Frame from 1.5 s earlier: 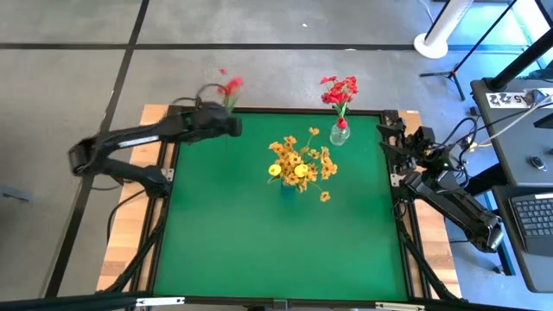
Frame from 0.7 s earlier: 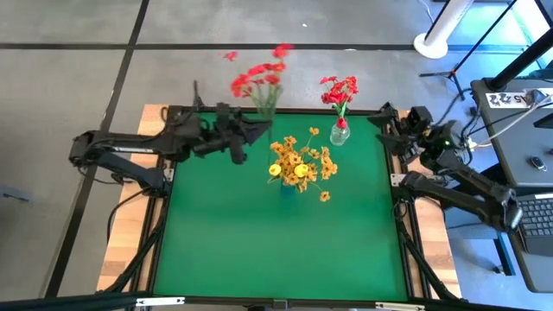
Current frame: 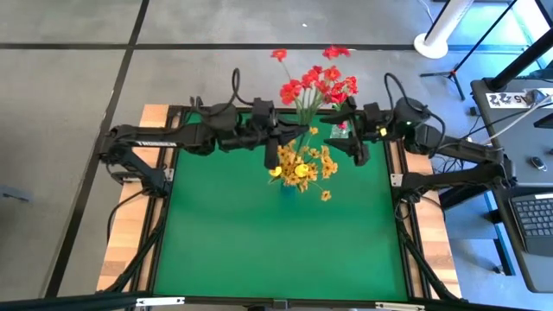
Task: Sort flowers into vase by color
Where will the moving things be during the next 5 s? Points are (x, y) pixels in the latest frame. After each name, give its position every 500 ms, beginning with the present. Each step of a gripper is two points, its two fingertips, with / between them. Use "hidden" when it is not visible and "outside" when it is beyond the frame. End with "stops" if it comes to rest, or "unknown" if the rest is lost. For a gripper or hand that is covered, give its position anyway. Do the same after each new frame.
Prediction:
red poppy bouquet: (311, 89) (318, 97) (324, 105) (346, 103) (374, 91) (376, 86) (362, 92) (359, 97) (357, 102) (355, 106) (355, 109)
robot's left gripper: (307, 127)/(307, 128) (315, 137)/(315, 137) (315, 141)/(315, 141) (313, 138)/(314, 143) (295, 118)/(300, 127) (274, 104)/(281, 111) (260, 107)/(265, 111) (247, 113)/(248, 114) (248, 128)/(248, 128) (247, 133)/(247, 133) (247, 134)/(248, 134)
robot's right gripper: (326, 141)/(322, 122) (314, 138)/(310, 119) (314, 130)/(312, 122) (324, 120)/(324, 119) (360, 96)/(360, 96) (364, 84)/(364, 84) (362, 93)/(362, 93) (357, 100)/(357, 100) (350, 106)/(350, 106) (347, 112)/(353, 107) (361, 123)/(375, 110)

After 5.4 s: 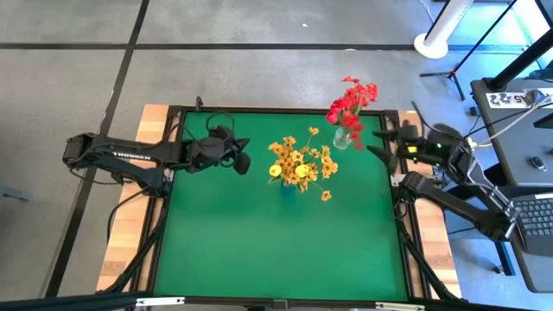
robot's left gripper: (249, 140)/(249, 140) (260, 163)/(260, 163) (259, 181)/(259, 181) (240, 180)/(240, 180) (219, 173)/(219, 173) stops
robot's right gripper: (367, 146)/(372, 133) (365, 154)/(364, 151) (360, 163)/(360, 162) (353, 174)/(353, 174) (350, 180)/(350, 180) stops

